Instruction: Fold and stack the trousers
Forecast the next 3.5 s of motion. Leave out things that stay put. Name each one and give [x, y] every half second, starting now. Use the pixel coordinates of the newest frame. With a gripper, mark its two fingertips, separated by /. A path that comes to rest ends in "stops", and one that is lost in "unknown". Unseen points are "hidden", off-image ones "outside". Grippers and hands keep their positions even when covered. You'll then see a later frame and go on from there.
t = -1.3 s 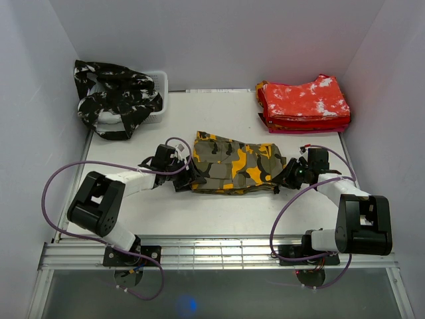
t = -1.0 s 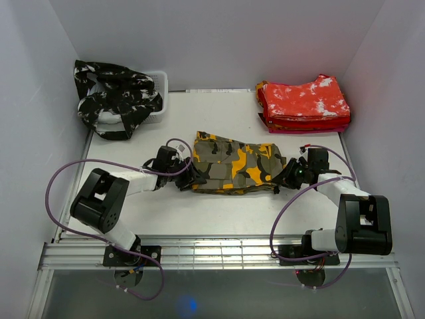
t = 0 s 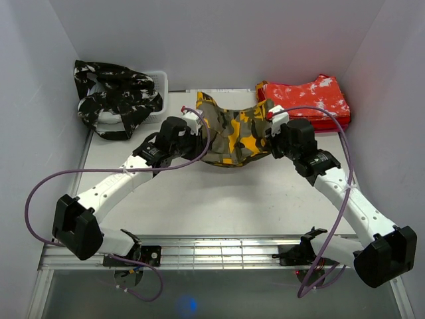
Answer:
orange and green camouflage trousers: [234, 133] [273, 89] [301, 75] [311, 78] [308, 83] [303, 89] [299, 93] [299, 93]
robot's left gripper: [202, 150]/[206, 151] [242, 104]/[245, 105] [274, 98]/[277, 99] [279, 102]/[281, 103] [278, 105]/[280, 107] [267, 102]/[278, 108] [240, 95]/[256, 99] [193, 99]/[209, 98]
robot's right gripper: [269, 142]/[271, 141] [316, 95]/[319, 94] [348, 79]/[351, 78] [356, 86]/[359, 85] [352, 96]/[355, 95] [348, 100]/[351, 100] [348, 97]/[370, 93] [318, 91]/[342, 82]

